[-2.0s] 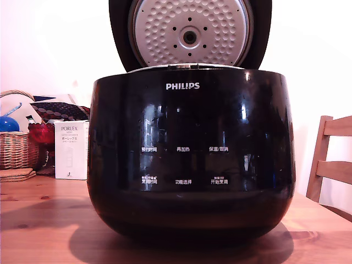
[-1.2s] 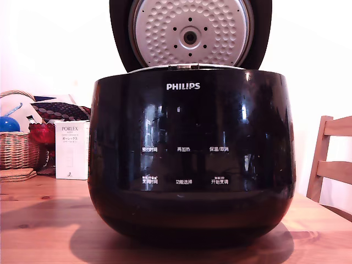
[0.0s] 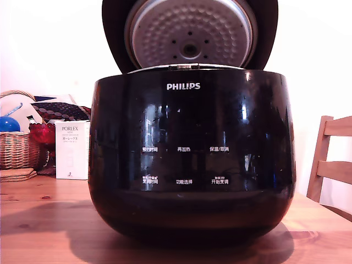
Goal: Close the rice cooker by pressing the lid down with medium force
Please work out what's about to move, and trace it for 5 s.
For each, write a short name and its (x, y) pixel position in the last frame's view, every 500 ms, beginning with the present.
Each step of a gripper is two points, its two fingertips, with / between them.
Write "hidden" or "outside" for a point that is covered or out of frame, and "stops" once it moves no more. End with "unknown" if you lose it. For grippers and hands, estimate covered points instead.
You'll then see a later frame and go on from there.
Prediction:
black rice cooker lid: (190, 35) (191, 37) (191, 40) (192, 42) (192, 46) (193, 49) stops
black robot gripper: outside outside outside (145, 37)/(150, 34) (149, 41)/(155, 38) (153, 47)/(159, 44) (155, 47)/(160, 44) (160, 49)/(165, 45) (167, 48)/(173, 45) (173, 47)/(179, 43) outside

